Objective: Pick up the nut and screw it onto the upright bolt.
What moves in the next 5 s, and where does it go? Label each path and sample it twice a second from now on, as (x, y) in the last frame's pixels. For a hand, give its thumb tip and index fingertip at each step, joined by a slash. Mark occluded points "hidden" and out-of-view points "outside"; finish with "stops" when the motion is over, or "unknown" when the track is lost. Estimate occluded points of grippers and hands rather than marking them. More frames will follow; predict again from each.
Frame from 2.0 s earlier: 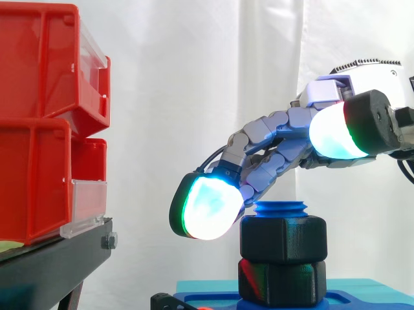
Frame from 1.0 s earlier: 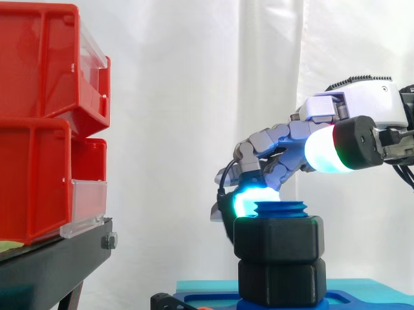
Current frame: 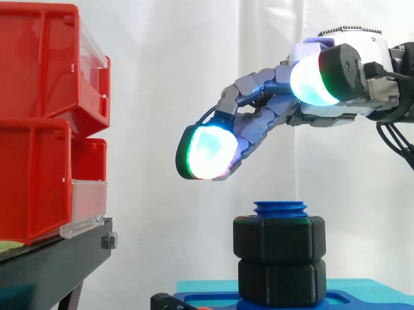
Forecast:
robot hand: (292, 82)/(206, 176) (299, 97)/(186, 205) (302, 117)/(199, 227) (293, 136)/(210, 240) (295, 146)/(242, 251) (296, 152)/(264, 247) (292, 135)/(241, 234) (288, 119)/(218, 222) (286, 120)/(212, 227) (285, 126)/(211, 236) (284, 134)/(216, 243)

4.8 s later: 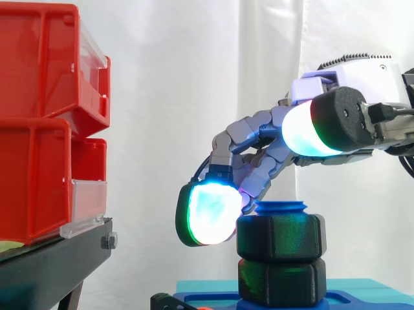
robot hand: (285, 129)/(210, 242) (283, 140)/(226, 245) (279, 137)/(228, 239) (273, 113)/(211, 217) (268, 88)/(194, 195) (274, 103)/(190, 220) (282, 123)/(204, 242) (285, 133)/(218, 248) (285, 138)/(226, 248) (286, 143)/(234, 248) (285, 155)/(231, 261)

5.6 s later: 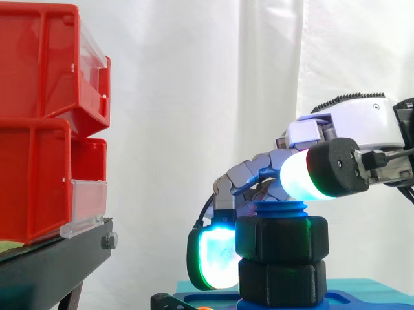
robot hand: (283, 176)/(220, 285) (281, 174)/(228, 281) (280, 172)/(230, 279) (311, 134)/(252, 237) (363, 72)/(291, 168) (383, 62)/(310, 156) (394, 65)/(323, 158) (403, 68)/(333, 160) (404, 72)/(332, 160) (406, 77)/(330, 161) (408, 81)/(329, 161)

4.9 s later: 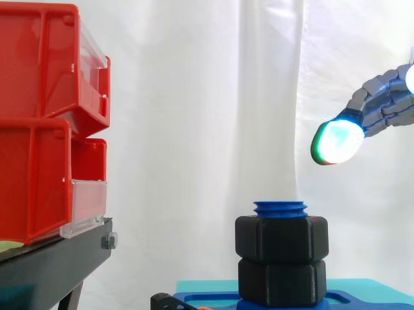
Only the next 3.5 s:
robot hand: (408, 80)/(329, 161) (408, 83)/(329, 161) (409, 84)/(329, 161) (410, 87)/(329, 161) (411, 90)/(329, 161) stops

